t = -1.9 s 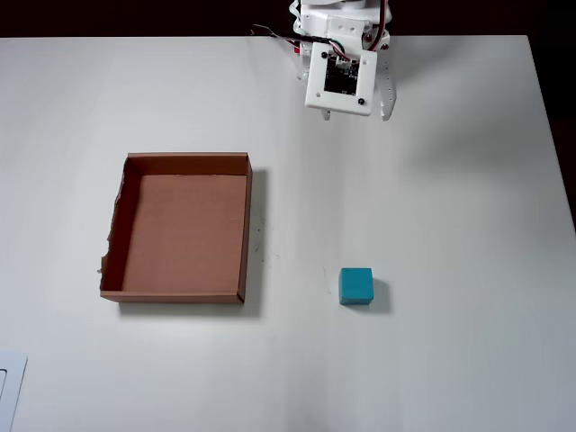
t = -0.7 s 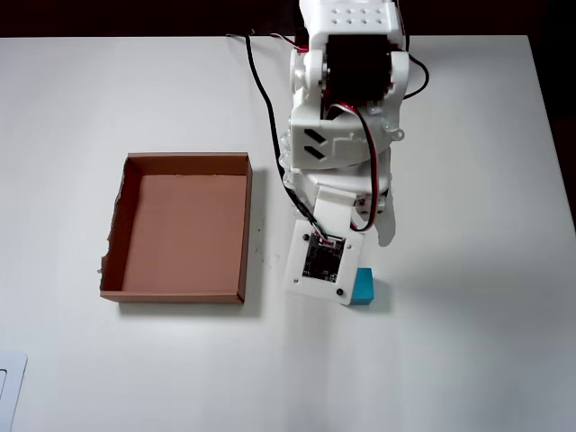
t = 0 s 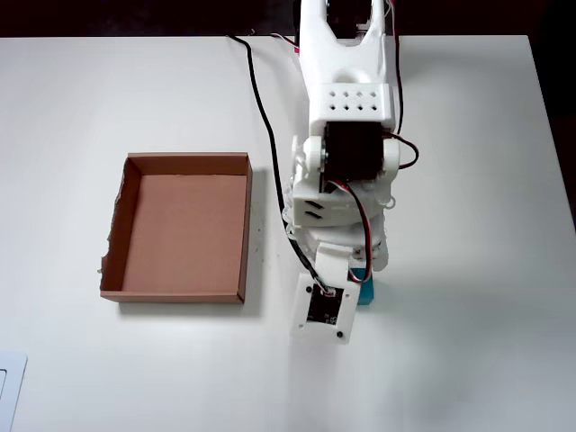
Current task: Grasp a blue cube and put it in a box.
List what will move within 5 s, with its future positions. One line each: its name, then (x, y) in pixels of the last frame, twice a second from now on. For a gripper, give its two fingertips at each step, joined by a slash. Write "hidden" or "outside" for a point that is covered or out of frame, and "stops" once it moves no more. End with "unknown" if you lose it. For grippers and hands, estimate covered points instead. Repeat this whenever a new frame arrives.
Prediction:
blue cube: (356, 286) (356, 286) (356, 286) (356, 286) (356, 286) (355, 286) (352, 284) (337, 273) (281, 251) (209, 220) (183, 209)
gripper: (330, 271)/(343, 253) (334, 287)/(351, 261) (342, 292)/(357, 267) (343, 295)/(355, 276) (344, 296)/(350, 287) (347, 295)/(348, 292) (347, 296)/(349, 293) (339, 283)/(341, 280) (284, 255)/(288, 253) (194, 217)/(198, 216) (166, 200)/(170, 199)

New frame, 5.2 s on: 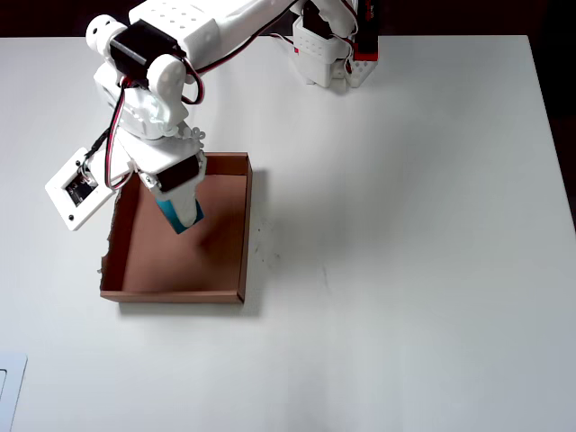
blue cube: (180, 211) (183, 225) stops
gripper: (167, 207)/(171, 207) (173, 226)/(177, 226) (175, 229)/(179, 228) (176, 228)/(182, 228) (175, 229)/(199, 225) (175, 224)/(212, 219) (153, 210)/(189, 208) (142, 194)/(171, 194) (133, 174)/(163, 175) (134, 148)/(166, 149) (175, 133)/(206, 132)

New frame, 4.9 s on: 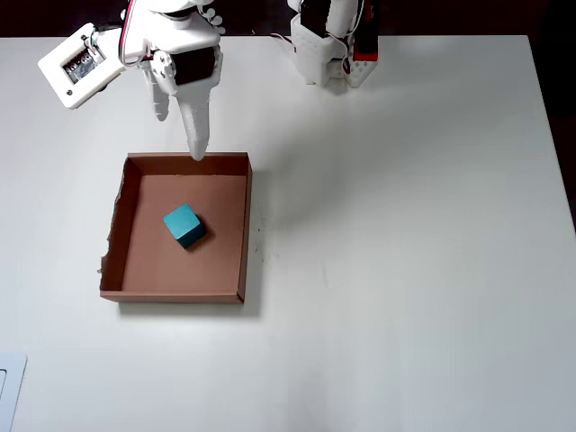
gripper: (163, 134)/(194, 134) (241, 134)/(267, 129) (305, 136)/(323, 126) (327, 134)/(340, 124) (333, 140)/(343, 130) stops

